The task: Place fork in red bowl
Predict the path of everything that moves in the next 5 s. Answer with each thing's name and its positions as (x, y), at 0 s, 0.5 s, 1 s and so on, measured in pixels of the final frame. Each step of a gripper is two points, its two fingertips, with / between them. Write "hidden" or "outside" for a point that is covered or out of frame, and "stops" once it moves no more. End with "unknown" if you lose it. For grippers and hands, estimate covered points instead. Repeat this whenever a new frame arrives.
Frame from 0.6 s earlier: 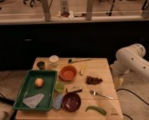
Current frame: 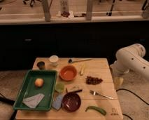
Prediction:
robot's right gripper: (117, 89)/(112, 69) (117, 89)/(112, 69) (116, 89)/(111, 72) (116, 95)/(110, 78) (114, 100)/(107, 83) (111, 101)/(104, 84) (110, 102)/(103, 86) (109, 103)/(102, 87) (108, 103)/(101, 87) stops

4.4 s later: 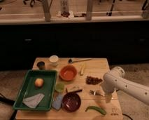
robot's right gripper: (108, 103)/(101, 87) (107, 103)/(101, 87) (107, 103)/(101, 87) (107, 104)/(101, 88) (106, 104)/(101, 88) (106, 105)/(101, 89) (106, 105)/(101, 90) (105, 104)/(102, 91) (105, 100)/(103, 95) (105, 94)/(105, 93) (106, 99)/(104, 92)

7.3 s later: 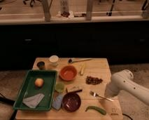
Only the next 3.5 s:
robot's right gripper: (107, 98)/(106, 96) (107, 98)/(106, 97) (107, 101)/(105, 95) (108, 106)/(102, 91) (106, 107)/(101, 90) (106, 107)/(101, 91) (104, 105)/(100, 93) (100, 100)/(99, 97)

